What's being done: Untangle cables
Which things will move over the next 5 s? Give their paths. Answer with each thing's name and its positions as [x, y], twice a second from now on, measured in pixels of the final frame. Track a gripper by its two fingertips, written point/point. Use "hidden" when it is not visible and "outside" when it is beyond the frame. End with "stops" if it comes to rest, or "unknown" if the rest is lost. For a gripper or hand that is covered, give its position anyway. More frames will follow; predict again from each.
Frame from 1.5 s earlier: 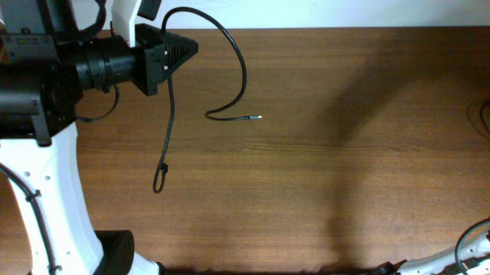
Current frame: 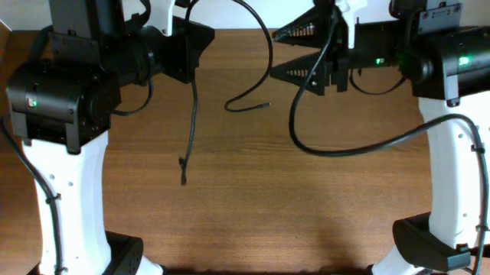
black cable: [224, 79] [311, 91] [397, 103] [483, 115] [475, 153] [470, 176] stops
robot's left gripper: [212, 33]/[212, 33] [212, 39]/[254, 56] [213, 46]/[251, 61] [213, 54]/[249, 67] [213, 63]/[246, 75] [174, 80]/[216, 89] [140, 127]/[183, 127] [165, 150]/[209, 145] [91, 109]/[125, 109] [73, 169]/[105, 165] [103, 182]/[134, 161]
robot's right gripper: [271, 71]/[273, 39] [275, 36]/[276, 36] outside outside outside [312, 81]/[341, 67] [373, 128]/[432, 102] [394, 160]/[458, 135] stops

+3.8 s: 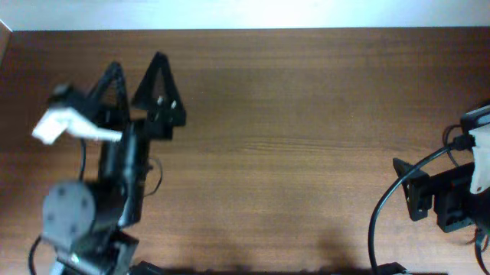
robot's left gripper: [122, 61]/[166, 51] [77, 149]/[109, 144] [94, 175]/[123, 155] [102, 178]/[143, 164] [132, 166]/[174, 168] [125, 168]/[167, 166] stops
robot's right gripper: [394, 160]/[458, 135] [394, 159]/[458, 135] [394, 159]/[458, 135] [394, 159]/[458, 135] [394, 159]/[458, 135] [394, 159]/[458, 135] [394, 159]/[458, 135] [383, 129]/[445, 112] [370, 157]/[417, 158] [361, 165]/[403, 166] [360, 165]/[403, 166]

